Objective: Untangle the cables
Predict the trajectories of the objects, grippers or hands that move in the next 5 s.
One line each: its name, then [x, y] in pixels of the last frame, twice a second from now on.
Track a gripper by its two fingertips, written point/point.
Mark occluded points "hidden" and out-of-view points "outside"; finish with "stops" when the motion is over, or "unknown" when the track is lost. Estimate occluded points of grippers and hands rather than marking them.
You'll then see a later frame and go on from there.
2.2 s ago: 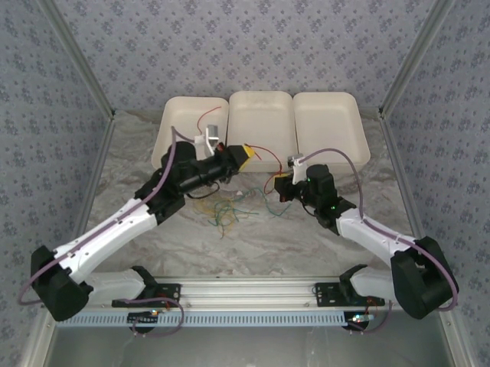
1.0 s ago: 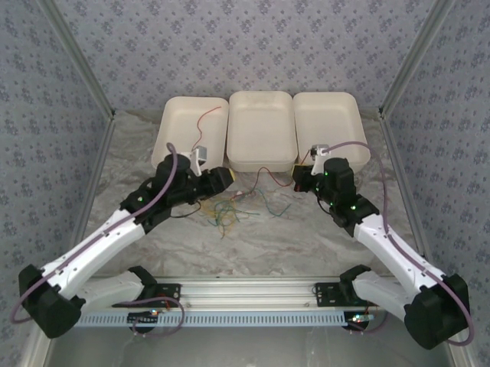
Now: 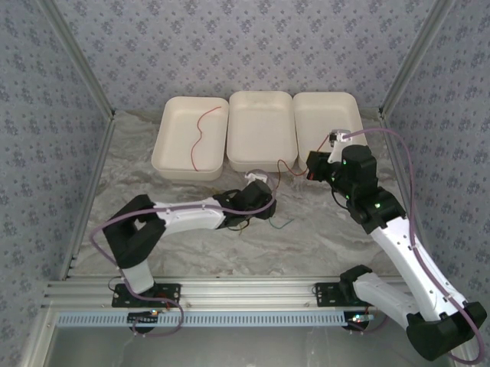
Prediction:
red cable: [289, 167] [320, 153] [352, 139] [352, 137] [331, 143] [312, 154] [308, 157] [319, 154] [322, 152] [324, 153] [299, 170]
green cable: [256, 211] [242, 210] [228, 209] [225, 208] [228, 206] stops
yellow cable: [232, 212] [220, 206] [207, 200] [203, 199] [205, 202] stops
yellow cable: [224, 205] [214, 201] [204, 197] stops
robot's left gripper: [254, 200]/[271, 203] [241, 199]/[242, 199] [229, 200]/[230, 200] [234, 197]/[243, 196] [246, 175]/[263, 178] [271, 192]/[287, 200] [280, 203]/[281, 203] [262, 205]/[263, 205] [262, 209]/[262, 209] [250, 189]/[267, 202] [278, 164]/[300, 185]
robot's right gripper: [310, 153]/[311, 153] [325, 149]/[325, 150] [377, 127]/[377, 127] [387, 108]/[387, 109] [357, 117]/[357, 117] [335, 125]/[336, 125] [336, 128]/[336, 128] [358, 118]/[359, 118] [360, 113]/[361, 113] [343, 114]/[343, 114] [314, 128]/[314, 128]

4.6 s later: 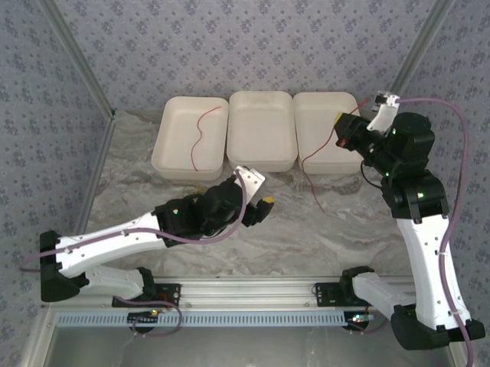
red cable: [325, 154] [298, 170] [292, 169] [255, 154] [171, 109] [155, 99] [185, 126] [191, 148] [193, 151] stops
robot's left gripper: [250, 184]/[269, 199] [280, 163]/[300, 184] [284, 168]/[285, 169] [249, 144]/[249, 144] [176, 104]/[176, 103] [160, 95]/[160, 95] [184, 118]/[185, 118] [185, 137]/[186, 137] [178, 138]/[194, 138] [173, 138]/[189, 135] [186, 217]/[203, 208]
robot's right gripper: [339, 116]/[339, 116] [309, 130]/[310, 130] [304, 131]/[304, 131] [290, 133]/[309, 133] [287, 172]/[304, 167] [282, 196]/[300, 189] [285, 198]/[305, 191] [271, 159]/[291, 156] [264, 151]/[283, 148] [257, 175]/[274, 174] [242, 200]/[257, 199]

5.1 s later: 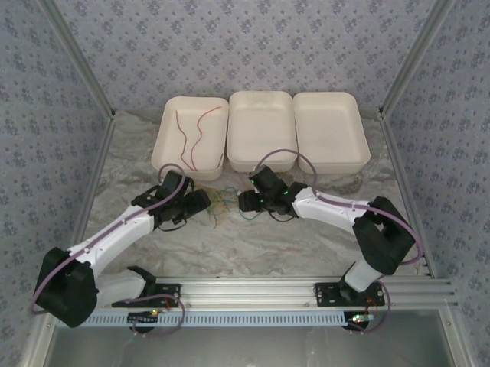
green cable: [228, 206] [229, 205] [234, 203] [247, 177] [266, 173] [292, 164] [280, 165] [258, 169] [242, 170] [220, 170] [215, 171]
green cable: [207, 203] [207, 203] [208, 203] [201, 202] [199, 203] [194, 206] stops
yellow cable: [205, 203] [205, 203] [206, 203] [198, 200] [196, 201] [192, 203] stops
yellow cable: [201, 199] [203, 199] [207, 200] [216, 200] [230, 207] [230, 214] stops
robot's left gripper: [187, 212]/[205, 202] [195, 207]/[210, 195] [197, 204]/[198, 203] [185, 195]/[185, 194] [184, 197]/[185, 197] [178, 202]/[178, 201] [179, 183]/[193, 168] [211, 184]/[222, 174] [191, 163]/[192, 163] [172, 130]/[172, 129] [174, 129]/[175, 128]
robot's right gripper: [243, 202]/[258, 200] [231, 195]/[245, 193] [241, 192]/[242, 191] [271, 170]/[271, 170] [286, 168]/[287, 168] [321, 160]/[322, 160] [301, 161]/[302, 161] [274, 163]/[275, 163] [269, 170]/[269, 170] [257, 190]/[257, 189] [251, 196]/[251, 196]

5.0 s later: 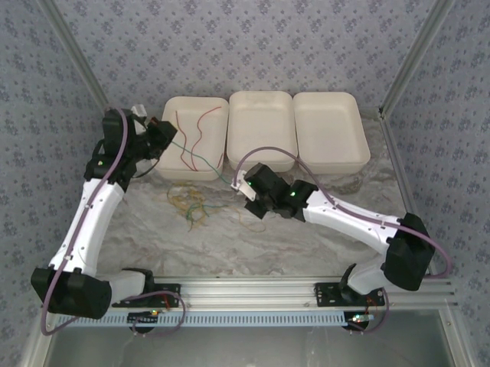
green cable: [215, 171] [238, 153] [275, 110] [288, 117] [293, 118] [294, 113] [285, 102] [292, 98] [325, 104] [328, 127] [332, 130]
robot's left gripper: [174, 129]/[175, 128] [167, 132]/[178, 119] [245, 200]/[260, 201] [258, 181]/[276, 184] [265, 173]/[266, 173] [267, 181]/[268, 181] [285, 189]/[285, 189] [249, 191]/[267, 199] [192, 190]/[210, 189] [181, 196]/[199, 192] [177, 197]/[195, 193]
robot's right gripper: [251, 196]/[251, 196] [259, 170]/[259, 170] [274, 134]/[275, 135] [281, 135]/[282, 135] [287, 137]/[287, 137] [291, 135]/[291, 136] [290, 134]/[290, 135] [304, 113]/[304, 114] [337, 118]/[337, 119] [340, 132]/[340, 132] [344, 136]/[345, 137]

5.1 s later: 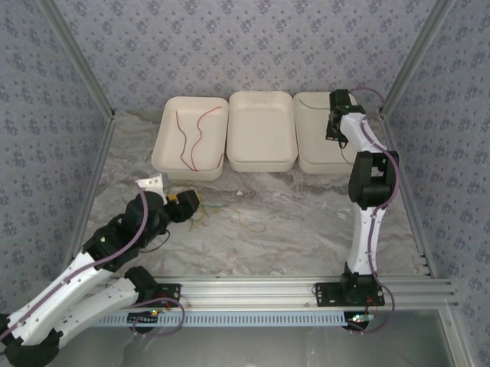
green cable: [332, 129] [340, 138] [341, 138] [341, 139] [341, 139] [335, 132] [325, 128] [316, 125] stops
robot's left gripper: [177, 197]/[195, 193] [167, 200]/[185, 192] [169, 211]/[184, 200] [174, 211]/[187, 201] [175, 210]/[187, 199] [175, 209]/[187, 199] [174, 209]/[186, 199] [174, 209]/[187, 199] [165, 209]/[179, 197] [170, 211]/[181, 199] [184, 204]/[184, 204]
robot's right gripper: [344, 137]/[344, 137] [329, 126]/[342, 129] [328, 137]/[341, 141] [347, 165]/[358, 172] [346, 168]/[348, 169] [341, 157]/[341, 157] [324, 145]/[324, 145] [319, 144]/[326, 149] [308, 132]/[319, 137] [232, 208]/[244, 205] [218, 214]/[229, 216]

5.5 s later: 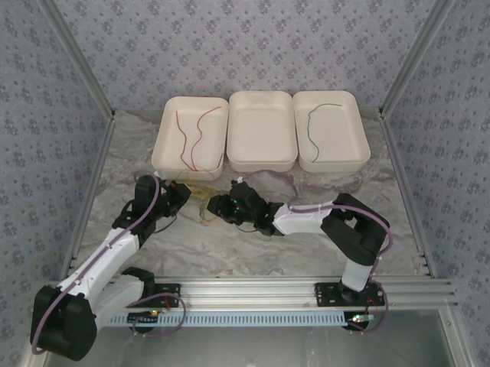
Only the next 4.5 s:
green cable: [206, 200] [206, 201] [208, 191] [215, 192] [221, 196] [224, 197] [230, 195] [259, 189] [268, 180] [272, 169]
yellow cable: [201, 194] [200, 194] [205, 180] [214, 179] [222, 182] [226, 181] [233, 175] [261, 163] [272, 152] [282, 134]
yellow cable: [232, 217] [233, 218] [233, 213] [238, 215] [242, 218] [243, 219] [248, 219] [264, 223] [263, 225] [267, 218]
robot's left gripper: [189, 190]/[189, 189] [187, 190]/[187, 189] [193, 163]/[193, 163] [209, 160]/[209, 159] [217, 162]/[217, 162] [221, 169]/[222, 168] [210, 178]/[222, 170] [209, 200]/[224, 191] [234, 203]/[250, 198] [241, 200]/[262, 200]
robot's right gripper: [208, 205]/[214, 209] [225, 202]/[231, 207] [225, 190]/[233, 191] [229, 173]/[240, 177] [227, 167]/[234, 173] [234, 156]/[237, 161] [245, 127]/[245, 127] [267, 101]/[267, 101] [279, 86]/[279, 86] [297, 57]/[297, 57]

